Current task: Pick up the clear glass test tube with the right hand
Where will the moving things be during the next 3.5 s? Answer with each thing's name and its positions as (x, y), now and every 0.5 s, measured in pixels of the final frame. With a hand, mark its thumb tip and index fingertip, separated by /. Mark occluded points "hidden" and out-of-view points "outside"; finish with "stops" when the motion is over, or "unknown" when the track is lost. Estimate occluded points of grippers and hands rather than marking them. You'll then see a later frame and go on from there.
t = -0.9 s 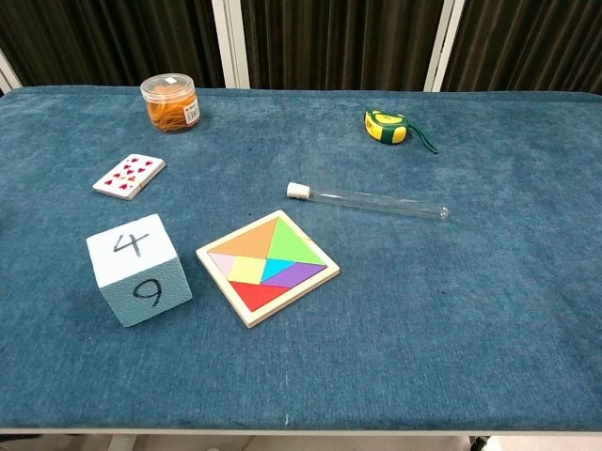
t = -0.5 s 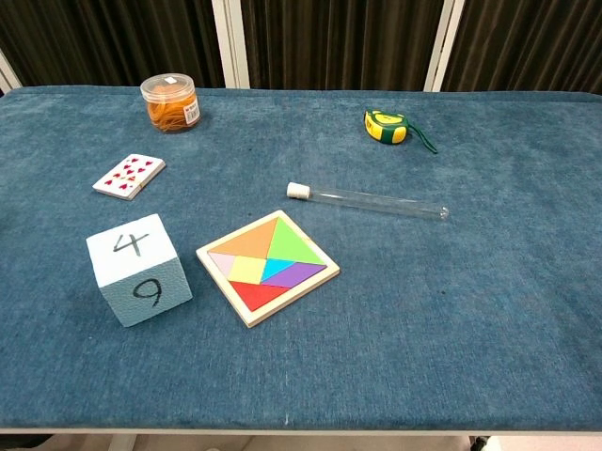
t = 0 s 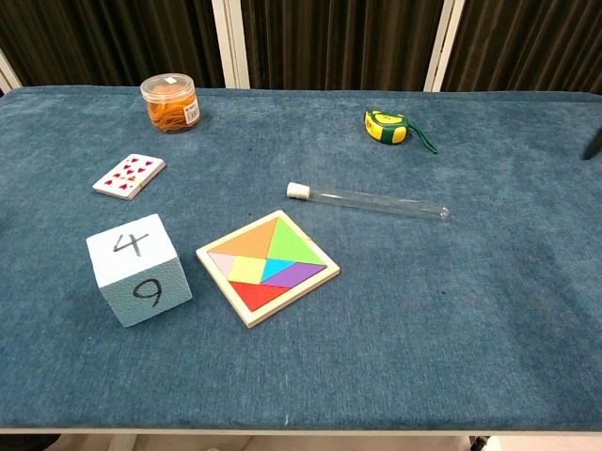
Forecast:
clear glass test tube with white stopper: (367, 201) (367, 201) (367, 201) (367, 201) (366, 199) (360, 190) (368, 172) (386, 153)
right robot hand: (586, 156)/(600, 117) (388, 197)/(376, 163) (370, 196)/(363, 165) (344, 202)/(343, 184) (346, 205)/(345, 186) (340, 196)/(340, 179) (348, 178)/(349, 162) (366, 159)/(367, 143)

